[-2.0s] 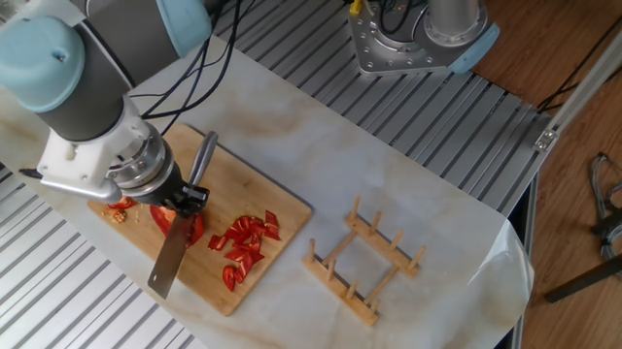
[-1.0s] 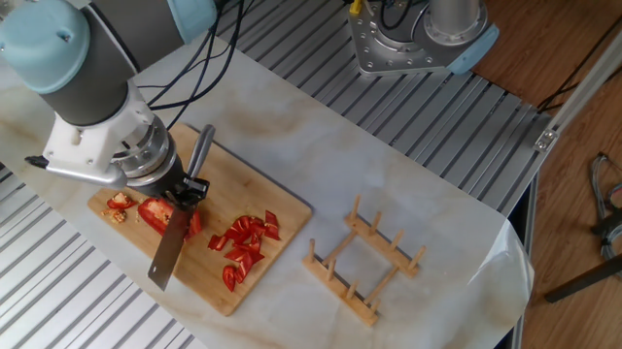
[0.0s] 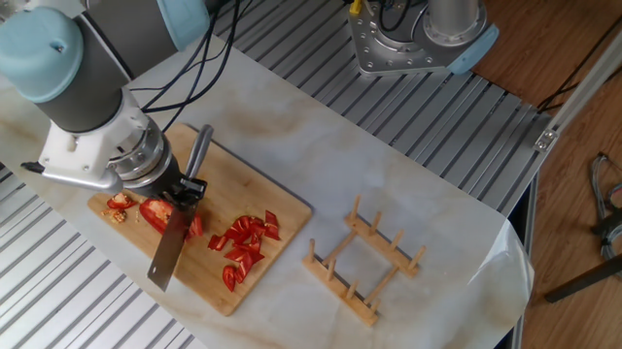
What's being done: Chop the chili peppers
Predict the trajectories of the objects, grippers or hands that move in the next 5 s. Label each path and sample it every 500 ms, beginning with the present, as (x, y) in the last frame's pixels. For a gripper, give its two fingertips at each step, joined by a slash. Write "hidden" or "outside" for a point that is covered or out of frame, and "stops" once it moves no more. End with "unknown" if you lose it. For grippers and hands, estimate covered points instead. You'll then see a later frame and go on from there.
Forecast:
steel kitchen knife: (179, 217) (180, 213) (183, 202) (186, 194) (207, 185) (197, 187) (197, 190) (198, 196) (199, 198) (198, 198) (192, 200)
small red pepper slice: (194, 227) (199, 228) (206, 230) (206, 230) (206, 230) (206, 230) (207, 230) (210, 231) (212, 231) (216, 233) (219, 235)
gripper: (183, 206)/(182, 206) (185, 198)/(184, 197) (189, 193)/(188, 193) (190, 186)/(190, 186) (214, 174)/(213, 174) (214, 174)/(213, 174) (202, 181)/(201, 180) (206, 185)/(205, 185) (215, 190)/(214, 189) (218, 192)/(217, 191) (204, 187)/(203, 186)

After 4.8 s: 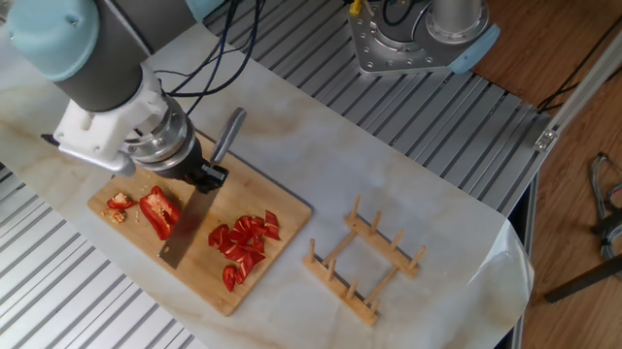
steel kitchen knife: (197, 198) (183, 203) (169, 208) (155, 213) (157, 216) stops
gripper: (209, 187)/(209, 187) (192, 189)/(191, 189) (177, 192)/(176, 192) (169, 204)/(168, 204) (169, 208)/(169, 208) (172, 208)/(171, 207) (172, 209)/(172, 209) (175, 212)/(175, 212) (180, 216)/(179, 215) stops

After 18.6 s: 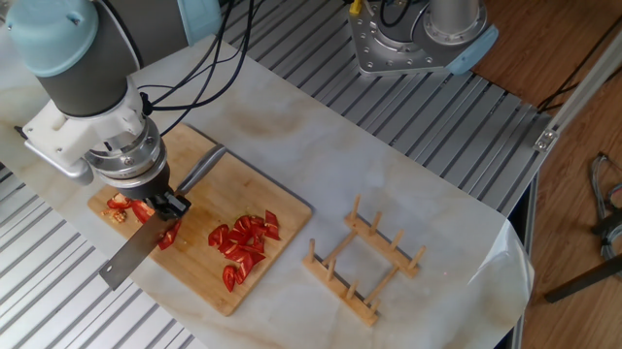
steel kitchen knife: (155, 223) (209, 223) (230, 217) (221, 208) (217, 202) (216, 199) (217, 200) (216, 200) (216, 198) (216, 197) (210, 195)
large red pepper piece: (156, 220) (180, 240) (191, 245) stops
small red pepper slice: (219, 235) (224, 235) (231, 234) stops
gripper: (171, 222)/(171, 222) (216, 215)/(216, 214) (237, 206)/(236, 206) (232, 194)/(231, 194) (227, 187)/(226, 186) (226, 185)/(225, 184) (227, 189)/(226, 188) (225, 182)/(225, 182) (224, 185)/(224, 185) (225, 183)/(224, 183) (220, 179)/(219, 179)

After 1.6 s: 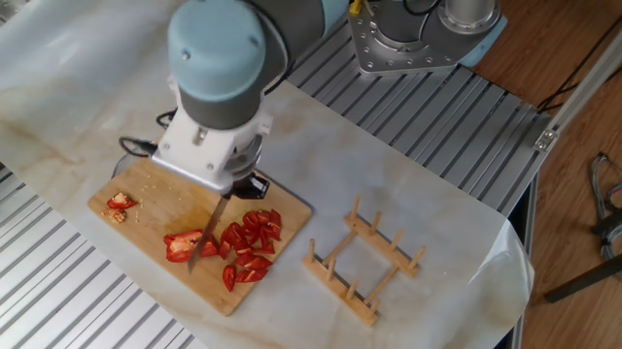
steel kitchen knife: (220, 207) (217, 201) (216, 199) (217, 201) (216, 199) (216, 198) (216, 197) (208, 194) (208, 198) (213, 208) (205, 209)
gripper: (230, 192)/(229, 192) (227, 186)/(226, 185) (227, 185)/(226, 185) (227, 187)/(226, 187) (225, 182)/(225, 182) (224, 186)/(224, 186) (225, 182)/(224, 182) (218, 179)/(217, 179) (218, 187)/(218, 187) (225, 197)/(224, 196) (216, 202)/(215, 202)

